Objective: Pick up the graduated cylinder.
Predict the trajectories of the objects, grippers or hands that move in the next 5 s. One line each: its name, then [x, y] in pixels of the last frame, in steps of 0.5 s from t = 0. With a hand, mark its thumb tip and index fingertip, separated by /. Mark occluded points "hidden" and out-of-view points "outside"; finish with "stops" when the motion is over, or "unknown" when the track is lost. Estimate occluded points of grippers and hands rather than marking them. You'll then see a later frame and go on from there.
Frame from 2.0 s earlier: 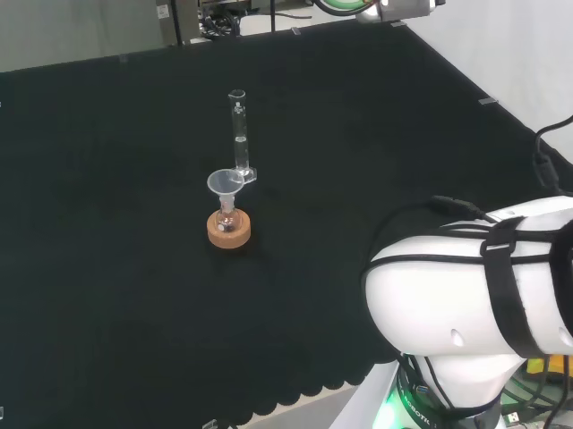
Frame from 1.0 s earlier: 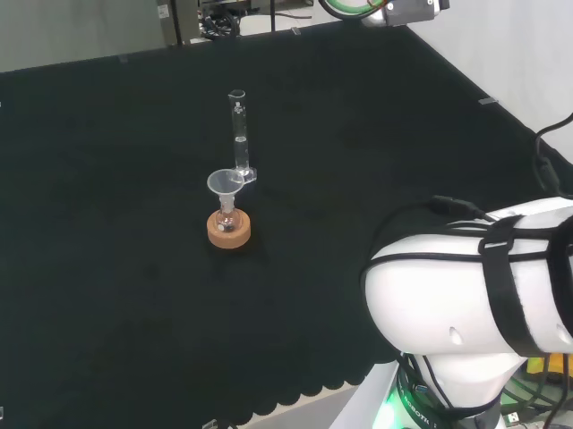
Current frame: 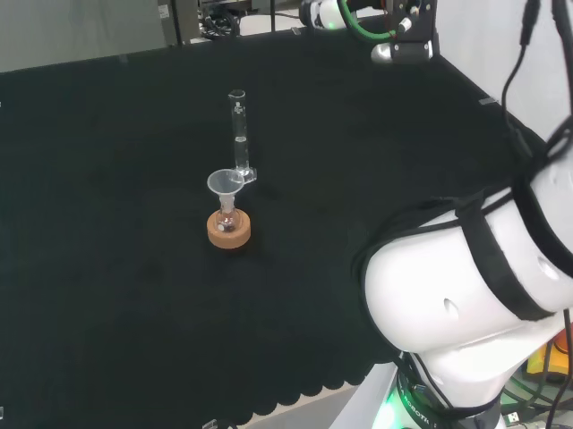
robot hand: [301, 13]/[315, 0] [297, 43]/[308, 15] [286, 64]/[298, 30] [275, 74]/[287, 39] [256, 103]/[263, 67] [255, 115]/[261, 80] [248, 131]/[250, 91] [240, 138]/[239, 98] [235, 144]/[230, 105] [231, 147]/[228, 107] [231, 147]/[227, 109]

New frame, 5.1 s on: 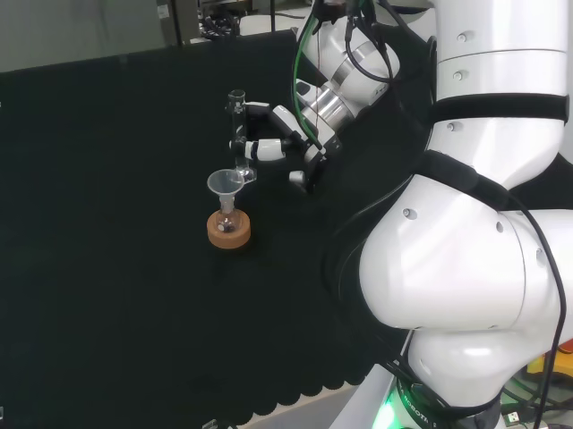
glass graduated cylinder: [241, 139] [241, 139] [241, 139] [241, 139] [241, 139] [242, 138] [244, 135] [245, 130] [250, 123] [256, 119] [269, 114]
robot hand: [231, 147]/[227, 109] [230, 148]/[226, 112] [230, 149]/[226, 114] [229, 149]/[226, 115] [228, 150]/[226, 115] [231, 147]/[227, 119] [233, 142]/[230, 121] [234, 136]/[233, 117] [238, 131]/[236, 112] [244, 126]/[241, 108] [257, 122]/[252, 102]

